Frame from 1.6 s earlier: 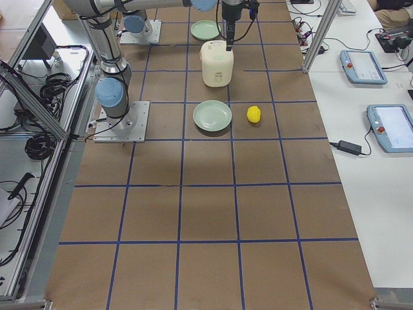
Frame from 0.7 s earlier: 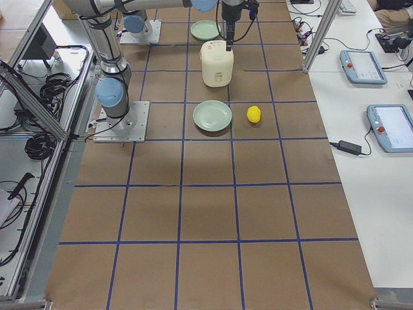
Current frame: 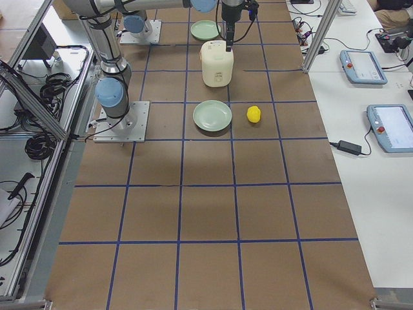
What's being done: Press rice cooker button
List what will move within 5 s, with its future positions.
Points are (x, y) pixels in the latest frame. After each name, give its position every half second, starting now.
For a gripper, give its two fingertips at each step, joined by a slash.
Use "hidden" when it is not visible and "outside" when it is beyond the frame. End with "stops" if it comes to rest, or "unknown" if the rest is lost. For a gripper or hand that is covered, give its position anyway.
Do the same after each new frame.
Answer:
black robot gripper: (228, 52)/(229, 52) (227, 51)/(229, 51) (227, 51)/(228, 51) (226, 50)/(227, 50) (226, 50)/(227, 50) (224, 47)/(225, 47) (220, 43)/(221, 43) (216, 39)/(217, 39) (215, 40)/(216, 40) (215, 43)/(216, 43) (217, 49)/(218, 49)

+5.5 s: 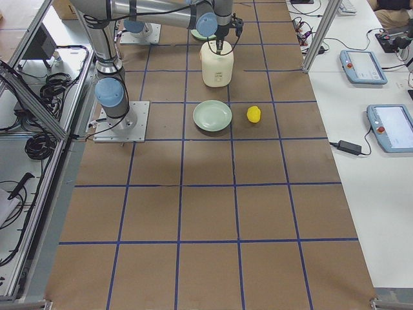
cream rice cooker with hinged lid: (217, 63) (217, 63) (217, 63) (217, 63) (217, 63) (217, 63) (217, 63) (217, 62) (217, 59) (217, 55) (217, 53)
black robot gripper: (218, 54)/(219, 54) (219, 56)/(221, 56) (220, 56)/(221, 56) (219, 57)/(221, 57) (219, 58)/(220, 58) (219, 58)/(221, 58) (221, 56)/(222, 56) (222, 55)/(224, 55) (226, 51)/(227, 51) (229, 48)/(230, 48) (222, 49)/(224, 49)

